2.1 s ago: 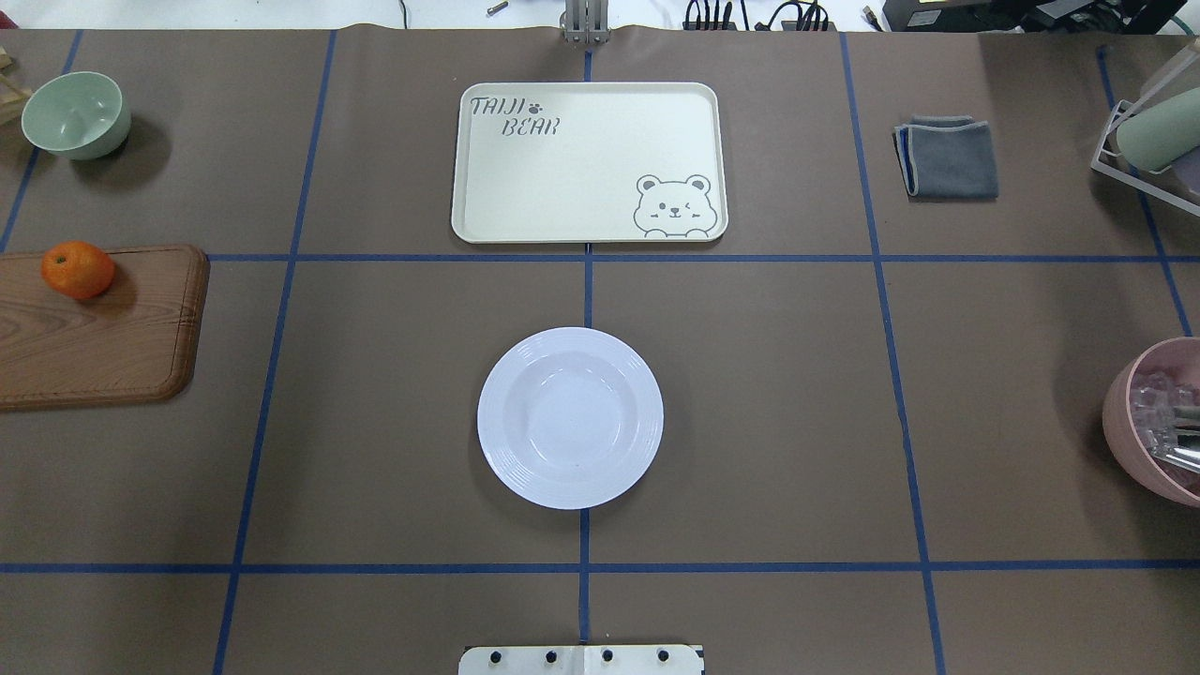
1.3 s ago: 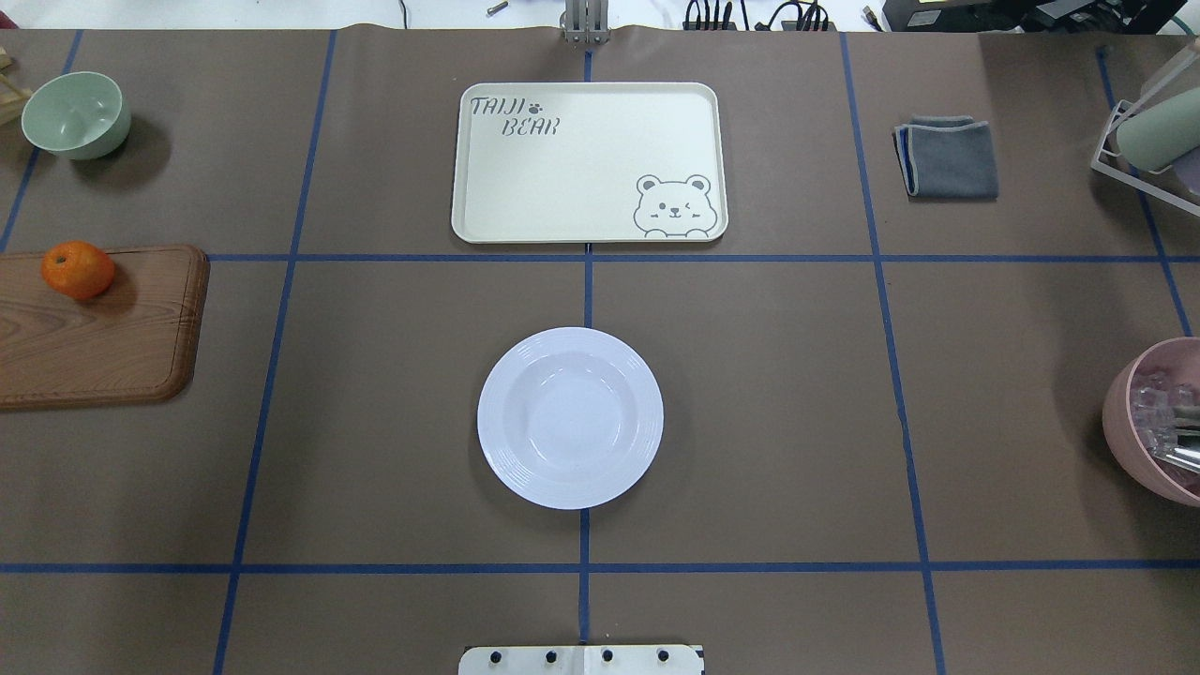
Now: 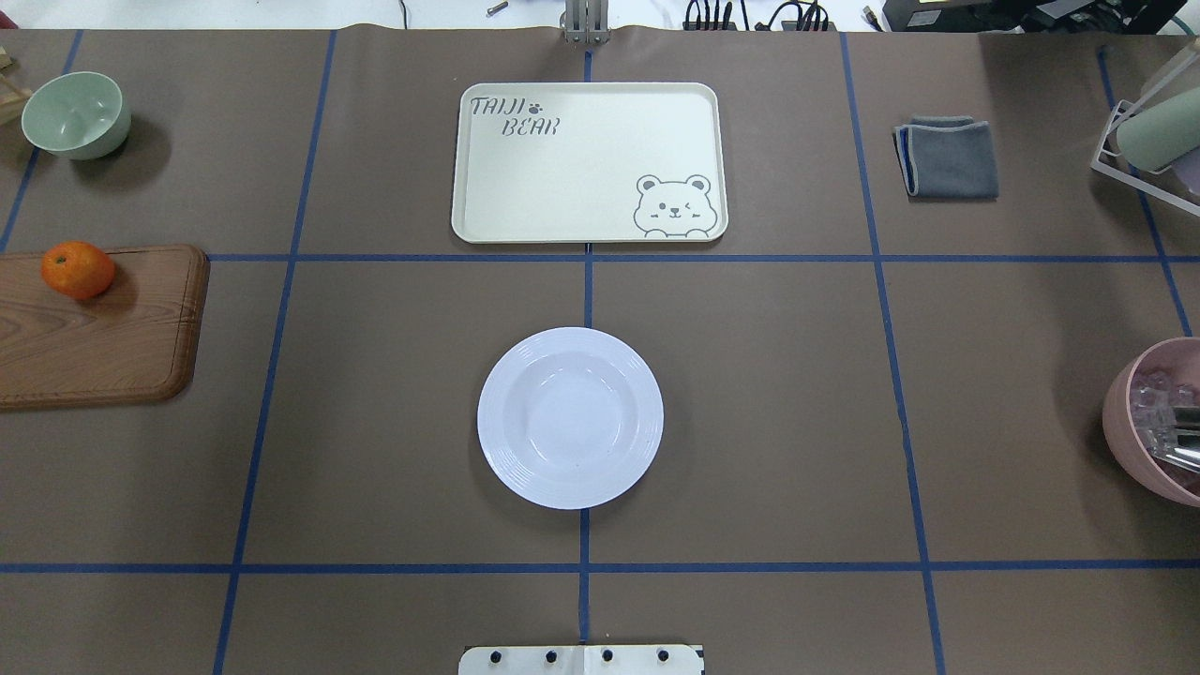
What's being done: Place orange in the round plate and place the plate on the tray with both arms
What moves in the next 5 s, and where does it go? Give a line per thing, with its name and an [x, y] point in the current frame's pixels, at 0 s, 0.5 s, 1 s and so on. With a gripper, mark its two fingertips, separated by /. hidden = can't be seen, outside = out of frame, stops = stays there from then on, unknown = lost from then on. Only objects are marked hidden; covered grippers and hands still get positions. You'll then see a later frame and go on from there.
orange: [77, 270] [77, 270] [77, 270] [77, 270] [82, 267] [101, 256] [120, 245] [239, 244] [416, 314] [518, 386] [561, 417]
robot's left gripper: outside outside outside [3, 246]/[71, 255] [38, 255]/[104, 265] [66, 268]/[116, 276] [94, 249]/[144, 256] [201, 229]/[262, 227] [399, 319]/[459, 309] [499, 404]/[555, 391] [547, 430]/[601, 416]
robot's right gripper: outside [1077, 176]/[1142, 162] [961, 233]/[1032, 226] [949, 244]/[1020, 237] [949, 244]/[1020, 238] [949, 245]/[1020, 238] [947, 244]/[1018, 237] [936, 242]/[1006, 239] [891, 232]/[960, 244] [838, 232]/[899, 268] [821, 248]/[880, 289]

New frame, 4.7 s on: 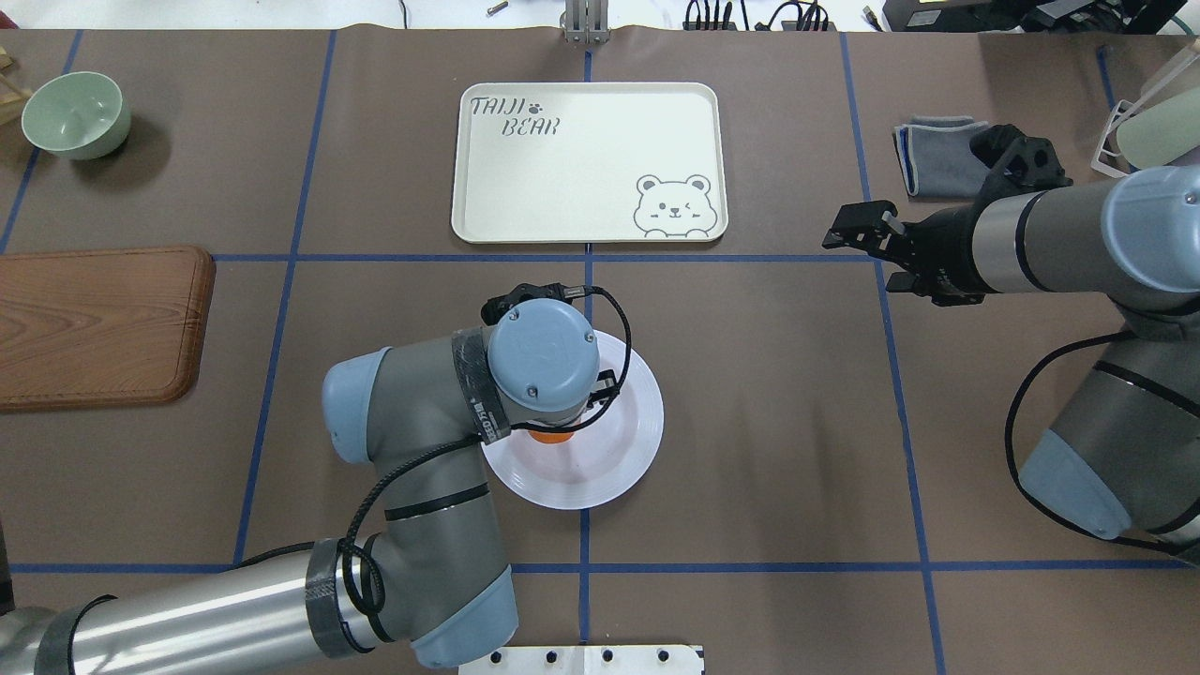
orange: [551, 414] [569, 419] [581, 422] [581, 422] [581, 422] [581, 422] [581, 422] [581, 422] [570, 409] [575, 392] [560, 334]
white round plate: [570, 416] [570, 416] [570, 416] [570, 416] [570, 416] [570, 416] [570, 416] [570, 416] [561, 405] [561, 397] [559, 347]
robot's left gripper: [525, 420]/[579, 407] [555, 430]/[608, 417] [547, 411]/[619, 395] [411, 329]/[493, 321] [175, 229]/[263, 239] outside/[15, 192] outside outside outside outside outside
robot's right gripper: [828, 241]/[887, 281] [815, 253]/[875, 293] [788, 263]/[848, 301] [738, 304]/[792, 350] [684, 383]/[730, 433] [634, 442]/[678, 490] [614, 445]/[655, 493] [614, 435]/[647, 472] [613, 433]/[628, 452] [614, 421]/[622, 432] [626, 363]/[628, 367]

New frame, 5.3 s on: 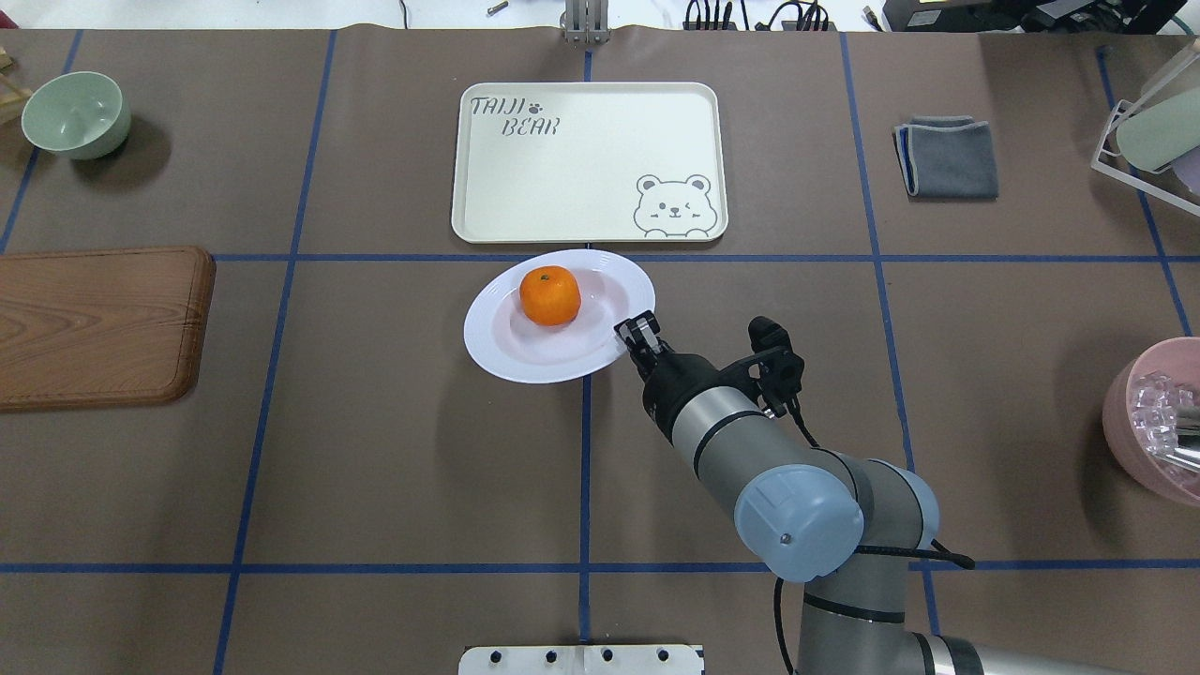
orange: [549, 296] [542, 240] [532, 124] [553, 118] [573, 112] stops
white round plate: [559, 315] [552, 260] [534, 139] [553, 133] [572, 127] stops
robot's right gripper: [623, 326]/[625, 330] [614, 254]/[615, 258] [590, 161]/[591, 165] [624, 130]/[625, 134] [605, 158]/[617, 184] [602, 172]/[656, 216] [746, 146]/[818, 160] [1018, 131]/[1093, 123] outside outside outside

